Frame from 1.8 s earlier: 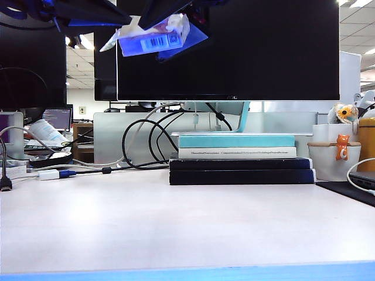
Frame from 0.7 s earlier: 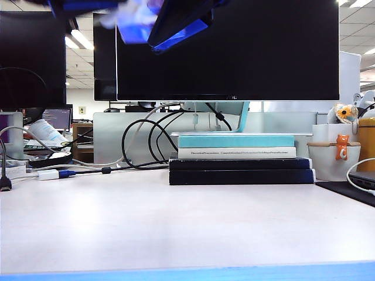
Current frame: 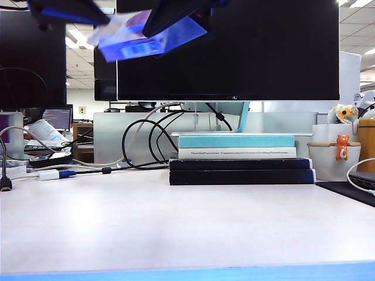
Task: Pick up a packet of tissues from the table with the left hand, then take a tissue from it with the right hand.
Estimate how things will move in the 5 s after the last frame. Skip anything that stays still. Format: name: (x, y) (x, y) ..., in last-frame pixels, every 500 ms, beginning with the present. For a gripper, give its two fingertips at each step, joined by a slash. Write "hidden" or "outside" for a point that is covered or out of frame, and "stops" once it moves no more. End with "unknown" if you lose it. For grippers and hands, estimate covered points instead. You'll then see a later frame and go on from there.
white and purple tissue packet: (132, 36) (122, 49) (113, 62) (137, 7) hidden hidden hidden hidden hidden (177, 25) (186, 32)
folded beige tissue: hidden hidden hidden hidden hidden hidden hidden hidden hidden (70, 26) (61, 27)
robot's left gripper: (106, 23)/(106, 21) (92, 46)/(91, 45) (90, 54)/(90, 53) outside outside outside outside outside outside outside (34, 6)/(35, 6)
robot's right gripper: (147, 29)/(154, 49) (146, 23)/(155, 50) (161, 25)/(169, 52) outside outside outside outside outside outside outside/(161, 3) (176, 32)/(179, 38)

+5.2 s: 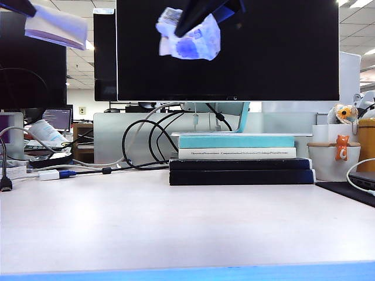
white and purple tissue packet: (190, 35) (215, 6) (271, 15) (304, 88) (295, 128) (286, 150) (283, 148) (282, 146) (286, 154) (289, 182) (290, 187)
folded beige tissue: (56, 27) (40, 35) (32, 37) (26, 75) (21, 96) (15, 121) (16, 161) (2, 205) stops
robot's left gripper: (28, 7)/(29, 7) (9, 20)/(11, 20) outside outside outside outside outside outside outside/(14, 121) outside/(19, 99) outside/(4, 76)
robot's right gripper: (181, 32)/(184, 37) (203, 13)/(208, 16) (262, 1)/(268, 3) (292, 85)/(299, 86) (282, 122)/(289, 122) (270, 147)/(276, 148) (268, 142)/(274, 142) (259, 124)/(278, 125) (255, 134)/(287, 137) (244, 125)/(289, 131) (280, 76)/(331, 86)

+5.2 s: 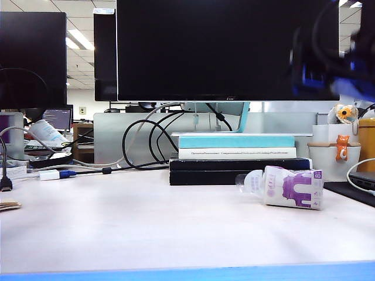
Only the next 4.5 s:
robot's right gripper: (283, 77)/(334, 86) (292, 137)/(346, 138) (298, 130)/(353, 132) outside outside outside outside outside outside outside

